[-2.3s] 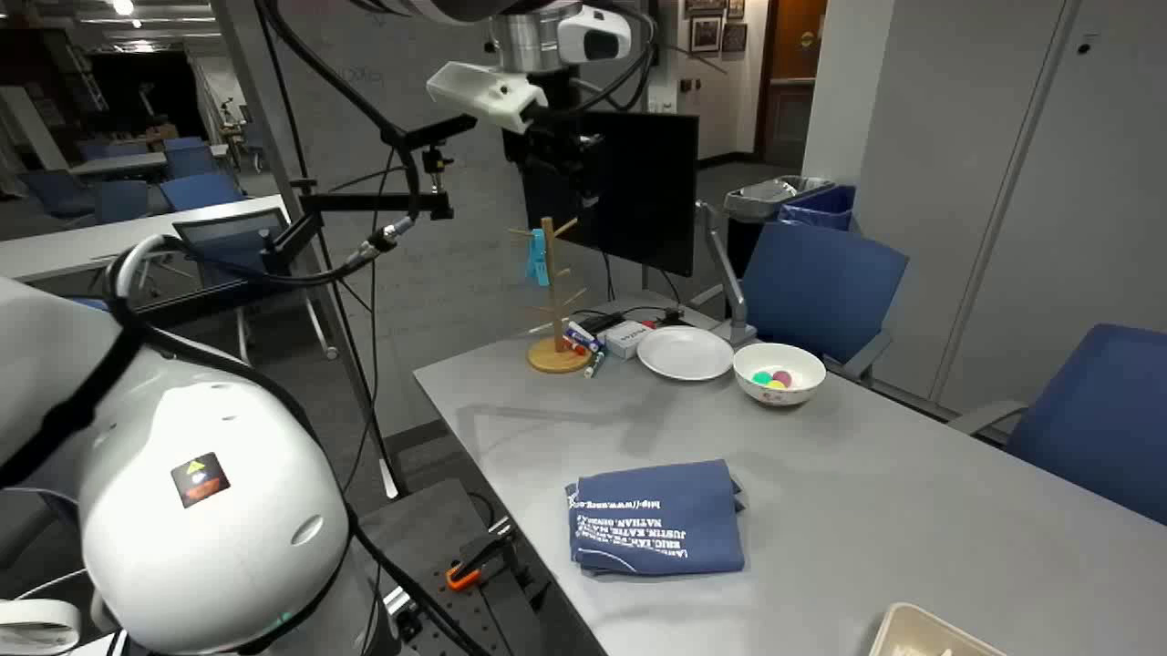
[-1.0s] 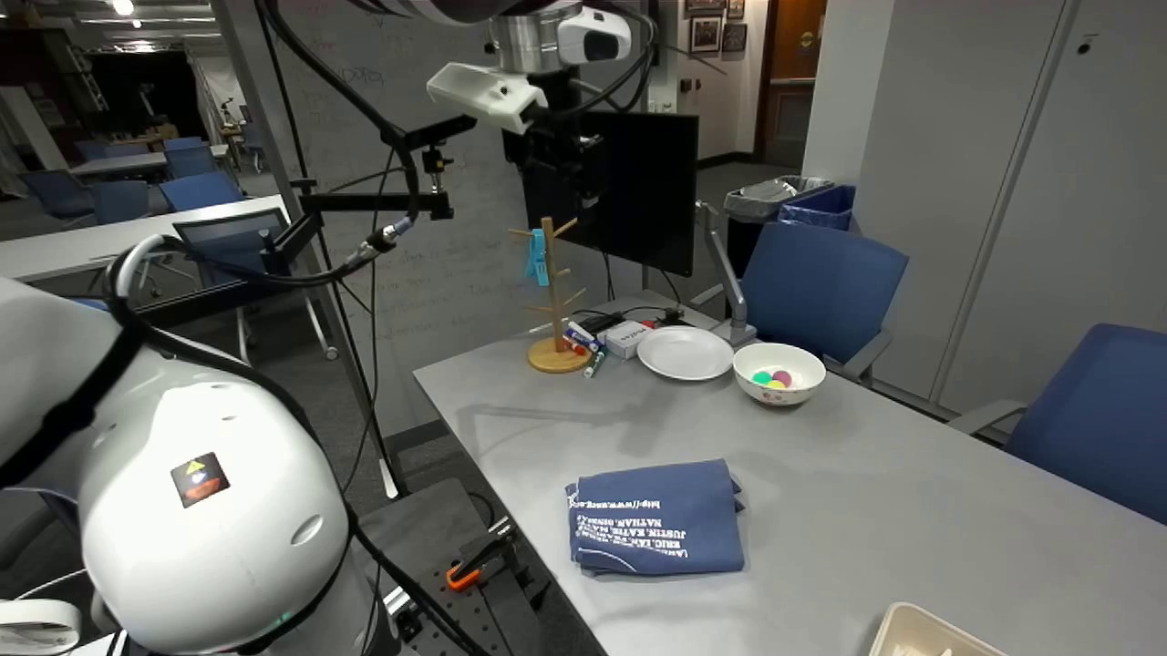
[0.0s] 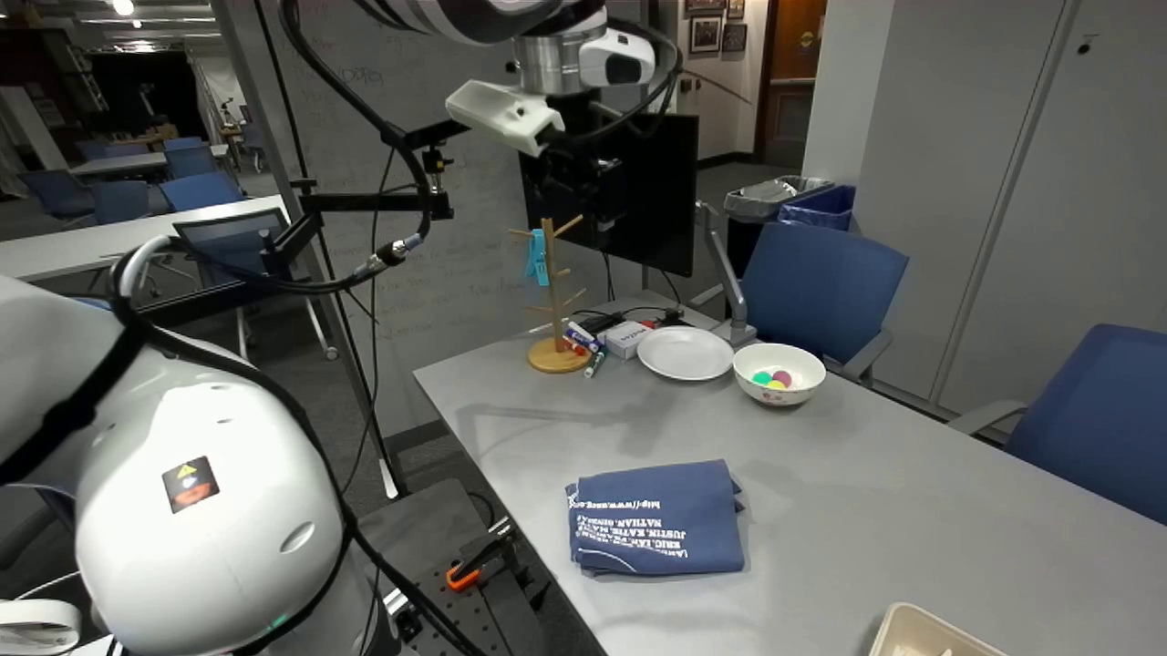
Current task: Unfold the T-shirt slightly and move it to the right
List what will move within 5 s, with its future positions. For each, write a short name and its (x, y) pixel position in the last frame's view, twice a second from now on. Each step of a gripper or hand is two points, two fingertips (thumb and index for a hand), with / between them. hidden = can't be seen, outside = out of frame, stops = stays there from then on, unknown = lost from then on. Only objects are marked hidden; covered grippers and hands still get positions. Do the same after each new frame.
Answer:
gripper: (602, 244)/(556, 218) (627, 334)/(588, 297) (638, 388)/(605, 346) (648, 403)/(616, 359) (669, 460)/(641, 410) (661, 519)/(639, 462) (659, 525)/(637, 468) (663, 570)/(643, 509) (654, 572)/(634, 512) (651, 588)/(633, 526) (649, 593)/(638, 557)

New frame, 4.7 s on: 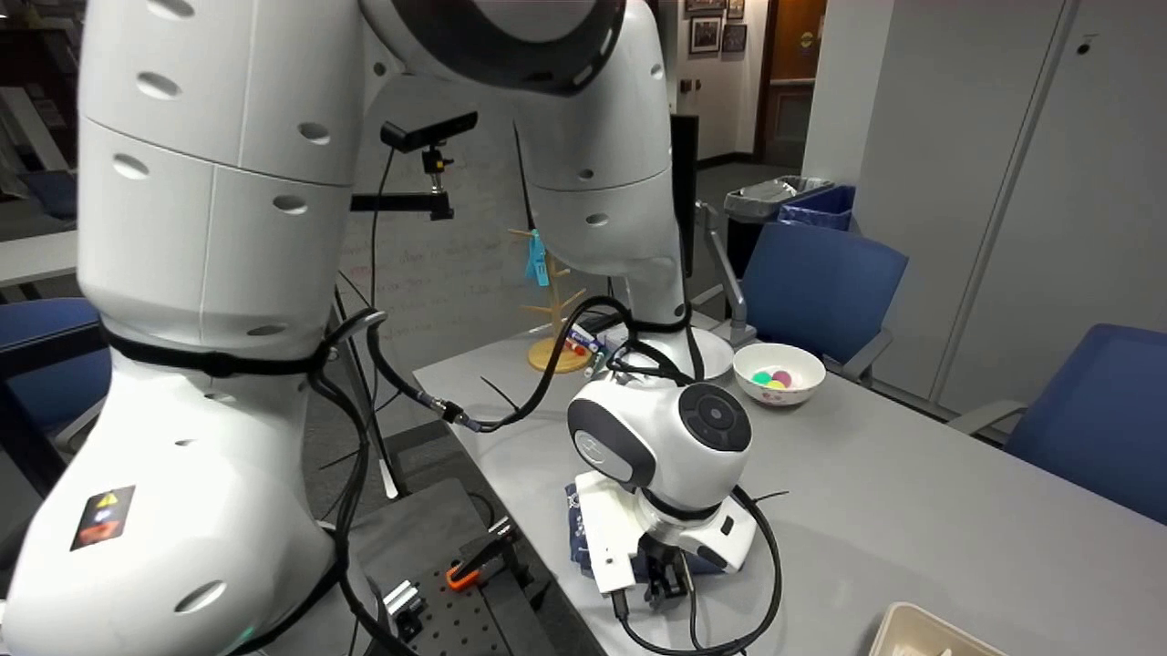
blue printed T-shirt: (656, 523) (656, 524) (655, 518) (650, 498) (648, 491) (649, 501) (649, 504) (649, 507) (649, 508) (651, 500) (640, 481)
gripper: (651, 597)/(635, 542) (648, 578)/(642, 559) (651, 564)/(647, 554) (650, 521)/(645, 514) (652, 505)/(641, 493) (653, 527)/(627, 486) (631, 549)/(612, 500) (611, 539)/(606, 520) (609, 541)/(608, 538) (621, 504)/(619, 501) (613, 409)/(611, 408)

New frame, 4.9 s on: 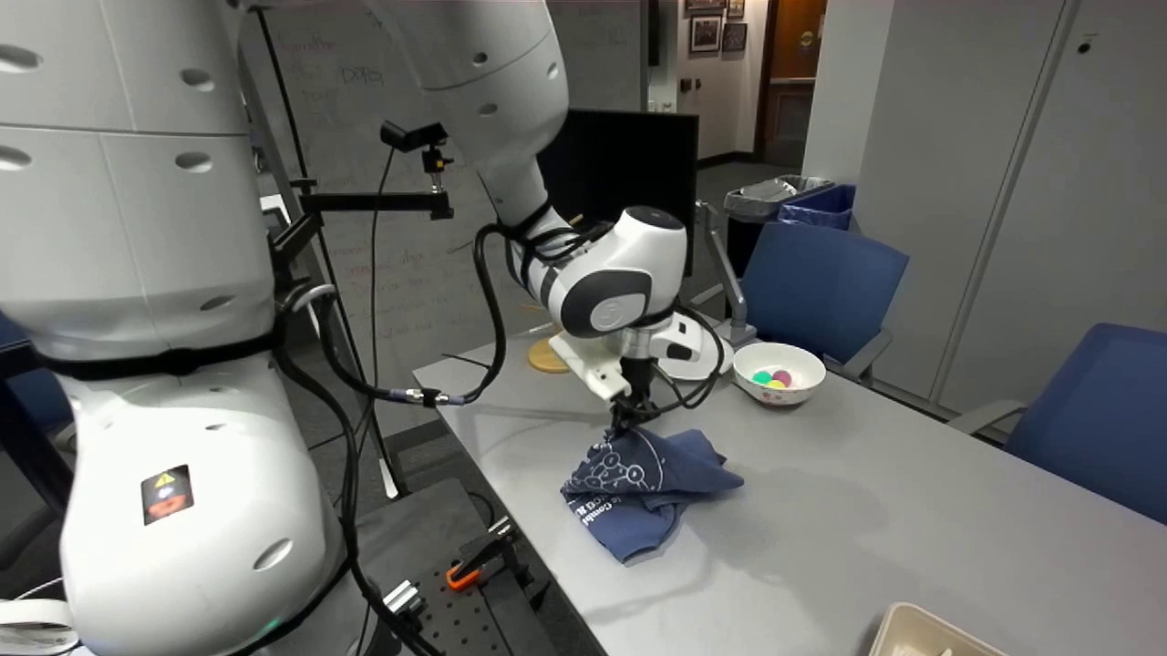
blue printed T-shirt: (644, 488) (628, 460) (605, 449) (594, 448) stops
gripper: (621, 431)/(619, 429) (575, 381)/(573, 380) (531, 391)/(529, 390) (518, 401)/(515, 400) (519, 408)/(495, 396) (539, 426)/(501, 402) (586, 448)/(544, 425) (632, 429)/(587, 406) (644, 442)/(600, 418) (647, 459)/(605, 434) (655, 455)/(617, 432)

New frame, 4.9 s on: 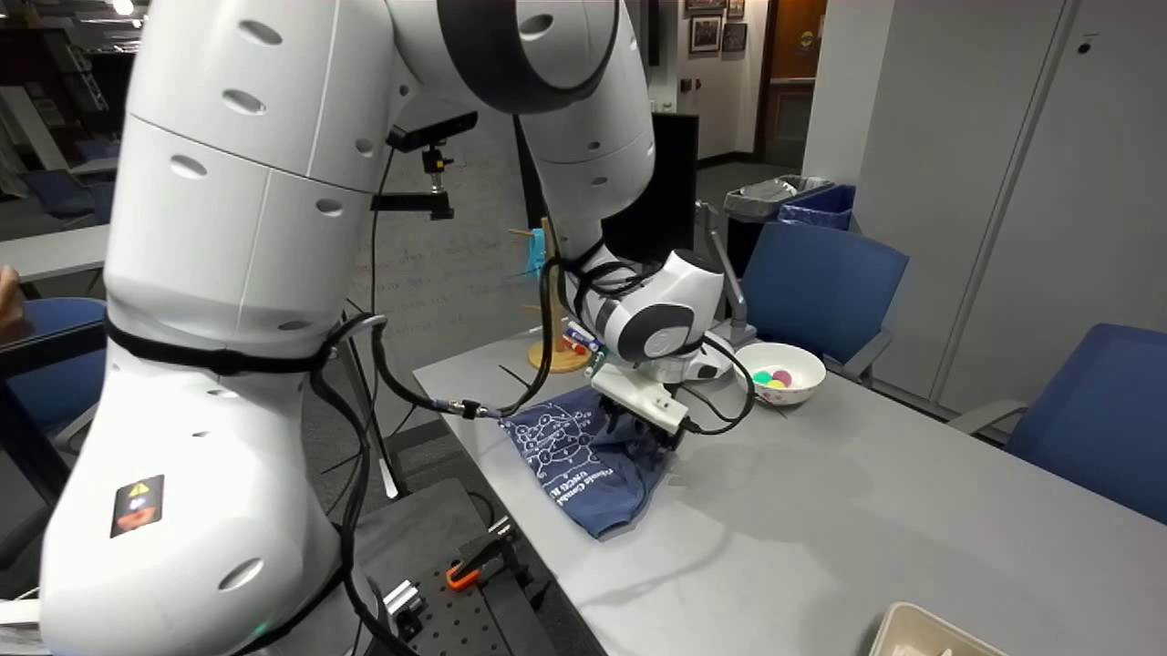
human hand: (5, 281)/(11, 270) (7, 279)/(15, 265) (9, 277)/(20, 259) (12, 284)/(24, 265) (15, 292)/(28, 273) (17, 293)/(27, 271) (8, 263)/(5, 235) (2, 245)/(3, 230) outside outside outside
gripper: (652, 457)/(613, 433) (654, 451)/(632, 437) (655, 439)/(654, 439) (661, 441)/(649, 433) (662, 452)/(627, 428) (648, 458)/(622, 438) (646, 443)/(642, 441) (660, 422)/(657, 421) (677, 393)/(674, 393) (698, 383)/(683, 386) (677, 390)/(637, 385)

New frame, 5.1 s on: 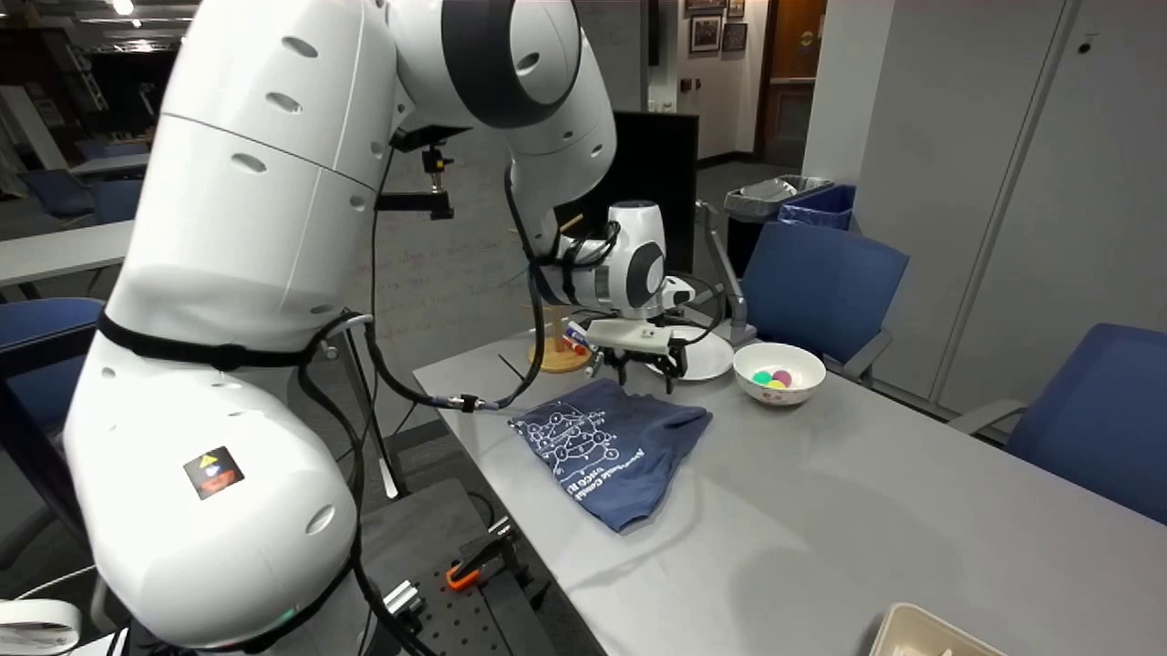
blue printed T-shirt: (611, 448) (611, 448) (611, 448) (613, 453) (653, 499) (686, 530) (702, 545) stops
gripper: (670, 390)/(627, 384) (621, 405)/(582, 387) (600, 454)/(564, 431) (602, 471)/(566, 447) (640, 517)/(600, 490) (699, 592)/(652, 554) (690, 559)/(646, 519) (665, 477)/(624, 440) (648, 419)/(608, 388) (624, 399)/(586, 370) (624, 398)/(586, 369)

